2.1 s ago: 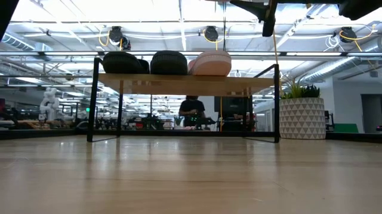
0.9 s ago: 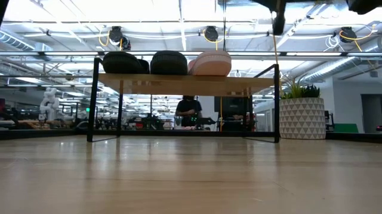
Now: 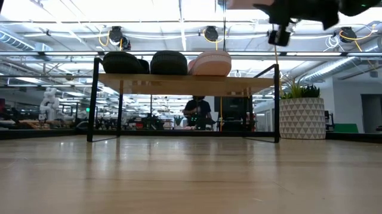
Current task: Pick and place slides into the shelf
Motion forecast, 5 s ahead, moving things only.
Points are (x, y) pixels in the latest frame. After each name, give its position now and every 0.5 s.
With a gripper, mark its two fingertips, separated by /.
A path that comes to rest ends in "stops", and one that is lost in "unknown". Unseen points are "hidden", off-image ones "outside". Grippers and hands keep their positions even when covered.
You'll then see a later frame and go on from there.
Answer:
pink slide sandal: (249, 0) (243, 1) (239, 1) (240, 2) (240, 1) (239, 0) (235, 1) (234, 7) (235, 8) (236, 7) (236, 3)
robot's left gripper: outside outside outside outside outside outside (201, 3)/outside (212, 3)/outside outside outside outside
robot's right gripper: outside/(256, 1) (248, 4)/(247, 11) outside/(246, 6) (247, 0)/(246, 7) outside/(247, 6) outside/(246, 1) (241, 1)/(241, 8) (240, 13)/(239, 19) (241, 15)/(240, 20) (241, 12)/(240, 17) (242, 6)/(241, 12)

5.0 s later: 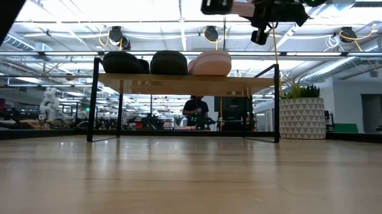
robot's left gripper: outside outside outside outside outside outside outside outside outside (235, 1)/outside outside
robot's right gripper: (241, 7)/(240, 12) (243, 2)/(241, 7) outside outside outside outside outside outside/(240, 1) (238, 1)/(237, 6) outside/(237, 2) outside/(237, 7)

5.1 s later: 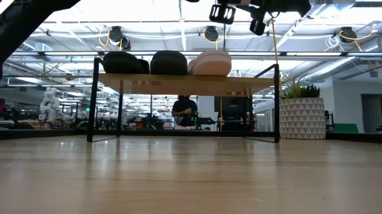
pink slide sandal: (239, 0) hidden hidden (242, 0) (244, 15) (243, 19) (251, 20) (248, 17) stops
robot's left gripper: outside outside outside outside (253, 3)/outside (249, 11)/(249, 6) (257, 10)/(257, 6) (255, 7)/(255, 2) (255, 6)/(255, 2) (254, 6)/(254, 2) (253, 4)/outside
robot's right gripper: outside/(236, 7) outside outside/(253, 7) outside/(261, 2) outside/(261, 1) outside/(260, 4) outside/(260, 5) (261, 7)/(259, 18) (251, 19)/(248, 31) (247, 21)/(244, 33) (245, 22)/(242, 33)

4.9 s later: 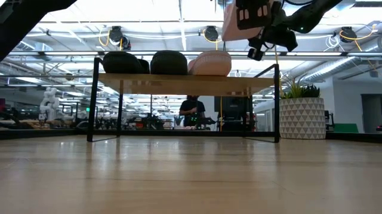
pink slide sandal: (247, 17) (245, 13) (248, 13) (251, 13) (251, 20) (247, 36) (243, 53) (241, 53) (241, 43) (255, 35) (259, 34)
robot's left gripper: (253, 5)/(253, 1) (250, 1)/outside (254, 4)/outside (255, 3)/outside outside outside outside outside outside outside outside
robot's right gripper: (246, 20)/(242, 31) (245, 29)/(242, 40) (241, 24)/(238, 35) (238, 29)/(238, 31) (241, 29)/(240, 31) (236, 44)/(235, 46) (236, 60)/(236, 62) (234, 59)/(233, 61) (234, 52)/(234, 54) (246, 49)/(246, 51) (243, 48)/(243, 50)

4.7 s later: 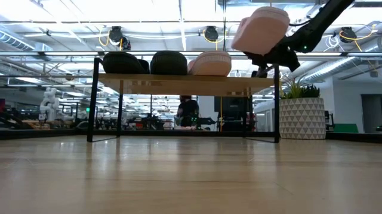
pink slide sandal: (261, 32) (257, 36) (252, 49) (252, 51) (252, 49) stops
robot's left gripper: outside outside outside outside outside outside (253, 7)/(268, 0) outside outside outside/(276, 7) (257, 18)/(261, 31)
robot's right gripper: (246, 47)/(245, 49) (242, 52)/(241, 53) (239, 62)/(239, 64) stops

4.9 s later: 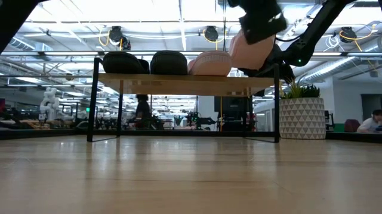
pink slide sandal: (252, 47) (252, 47) (252, 47) (252, 48) (252, 49) (252, 51) (252, 51) (252, 53) (252, 53) stops
robot's left gripper: (261, 16)/(266, 29) (260, 22)/(264, 35) (258, 31)/(261, 43) (262, 45)/(263, 48) (257, 45)/(259, 48) (254, 45)/(256, 47) (254, 45)/(256, 48) (252, 47)/(259, 55) (255, 50)/(257, 53) (257, 46)/(259, 48) (256, 46)/(258, 48)
robot's right gripper: (240, 63)/(240, 65) (240, 63)/(240, 65) (238, 62)/(238, 64) (238, 61)/(238, 65) (241, 63)/(240, 66) (247, 65)/(246, 68) (245, 64)/(244, 69) (244, 63)/(243, 69) (244, 63)/(243, 69) (246, 65)/(246, 70) (247, 63)/(247, 71)

